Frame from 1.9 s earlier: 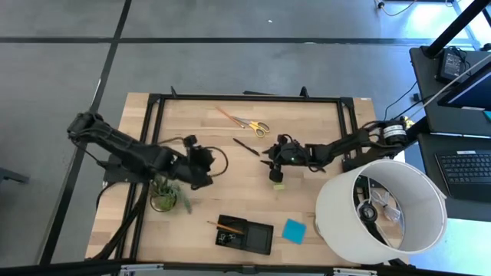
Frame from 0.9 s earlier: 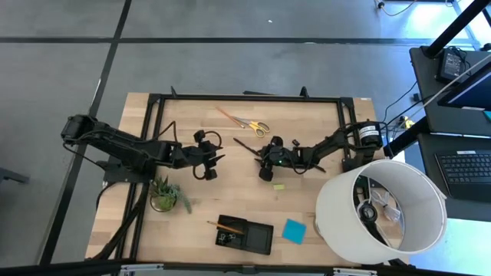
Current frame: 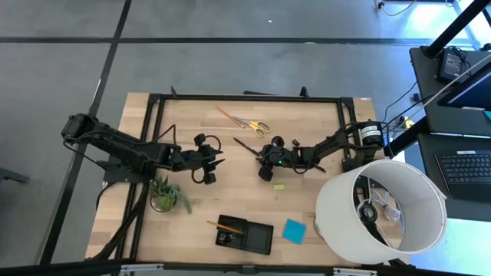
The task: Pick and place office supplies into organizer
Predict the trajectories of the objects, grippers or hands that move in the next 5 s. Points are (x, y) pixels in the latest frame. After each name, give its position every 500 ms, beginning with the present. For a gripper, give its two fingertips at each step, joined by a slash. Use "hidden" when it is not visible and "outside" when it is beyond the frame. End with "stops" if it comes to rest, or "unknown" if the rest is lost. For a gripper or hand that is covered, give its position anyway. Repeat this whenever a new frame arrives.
robot's left gripper: (223, 153)/(225, 159) (223, 153)/(225, 159) (223, 153)/(225, 159) (223, 153)/(225, 159) (223, 153)/(224, 159) (224, 152)/(224, 159) (227, 151)/(227, 158) (236, 147)/(237, 154) (248, 148)/(249, 155) (253, 146)/(254, 152) (253, 148)/(253, 152)
robot's right gripper: (260, 159)/(262, 154) (261, 158)/(262, 156) (261, 157)/(261, 157) (264, 155)/(265, 154) (264, 152)/(264, 152) (267, 149)/(267, 148) (266, 152)/(266, 152) (261, 153)/(261, 153) (259, 153)/(259, 152) stops

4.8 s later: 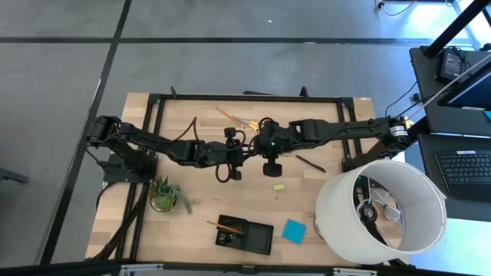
black pen: (245, 153) (245, 155) (245, 156) (240, 164) (225, 183) (231, 204) (236, 219) (235, 223) (238, 224) stops
robot's left gripper: (253, 146)/(254, 152) (254, 151)/(254, 153) (253, 153)/(253, 154) (245, 152)/(245, 153) (231, 178)/(230, 180) (244, 201)/(243, 202) (241, 226)/(240, 227) (238, 229)/(236, 230) (241, 228)/(239, 230) (245, 231)/(244, 232) (249, 228)/(248, 229)
robot's right gripper: (257, 153)/(257, 152) (257, 155)/(257, 154) (263, 161)/(263, 153) (264, 165)/(264, 157) (268, 171)/(268, 163) stops

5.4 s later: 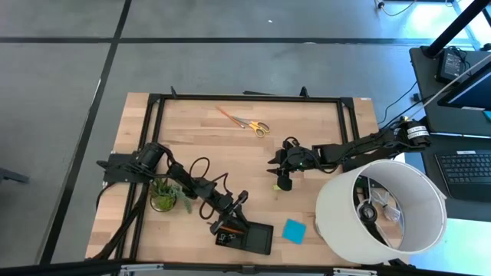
robot's left gripper: (249, 228)/(248, 229) (252, 224)/(250, 226) (254, 222)/(252, 224) (254, 222)/(252, 225) (253, 223)/(251, 227) (252, 223)/(249, 226) (253, 219)/(251, 221) (251, 211)/(248, 214) (265, 182)/(263, 186) (265, 168)/(264, 174) (251, 154)/(251, 160)
robot's right gripper: (267, 171)/(268, 163) (267, 171)/(268, 163) (267, 171)/(268, 163) (267, 171)/(268, 163) (267, 171)/(268, 163) (268, 171)/(269, 164) (268, 171)/(269, 164) (268, 171)/(269, 164) (270, 172)/(271, 164) (270, 169)/(271, 161) (268, 154)/(271, 147)

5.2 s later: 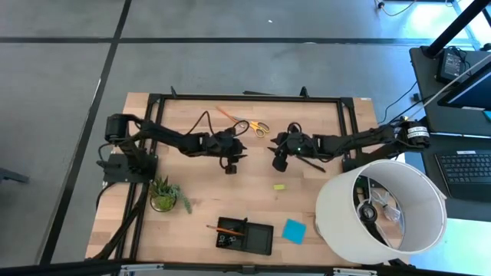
robot's right gripper: (268, 148)/(270, 141) (272, 145)/(275, 139) (288, 135)/(292, 130) (293, 139)/(298, 134) (291, 141)/(296, 136) (286, 146)/(290, 141) (284, 150)/(289, 146) (280, 152)/(283, 146) (276, 154)/(277, 147) stops

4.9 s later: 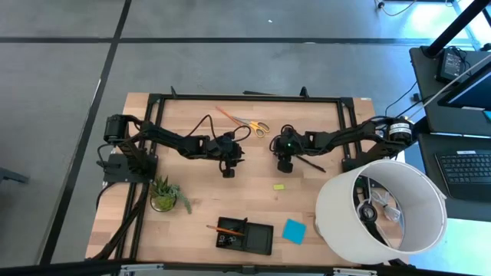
black binder clip: hidden hidden hidden hidden (254, 136) (251, 136) (247, 137) (246, 140) (245, 142) stops
robot's left gripper: (244, 154)/(244, 160) (244, 154)/(244, 160) (244, 154)/(244, 160) (244, 154)/(244, 160) (246, 151)/(247, 156) (250, 141)/(251, 147) (246, 142)/(245, 148) (247, 141)/(247, 147) (252, 142)/(252, 148) stops
robot's right gripper: (274, 154)/(275, 147) (273, 153)/(275, 147) (274, 151)/(274, 150) (273, 150)/(273, 150) (257, 139)/(257, 139) (250, 130)/(250, 130) (247, 134)/(247, 134) (245, 141)/(245, 141) stops

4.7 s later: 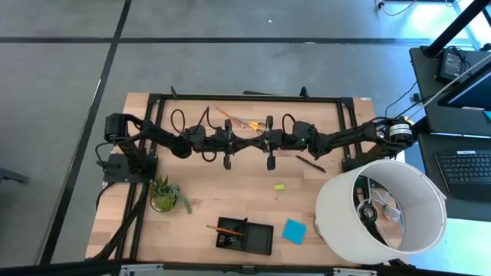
black binder clip: (247, 143) (251, 142) (251, 148) (239, 164) (225, 196) (222, 232) (215, 251) (216, 248) (220, 242) (227, 241) (230, 240)
robot's left gripper: (252, 144)/(252, 144) (252, 144)/(252, 145) (252, 148)/(252, 149) (237, 162)/(237, 163) (221, 197)/(220, 198) (219, 230)/(219, 231) (210, 253)/(210, 254) (219, 246)/(219, 246) (221, 244)/(221, 245) (222, 242)/(222, 246) (218, 242)/(217, 246)
robot's right gripper: (245, 142)/(245, 142) (245, 146)/(245, 140) (246, 141)/(247, 131) (256, 143)/(258, 135) (263, 146)/(265, 139) (263, 146)/(266, 139) (263, 153)/(267, 147) (261, 163)/(265, 158) (262, 175)/(266, 169) stops

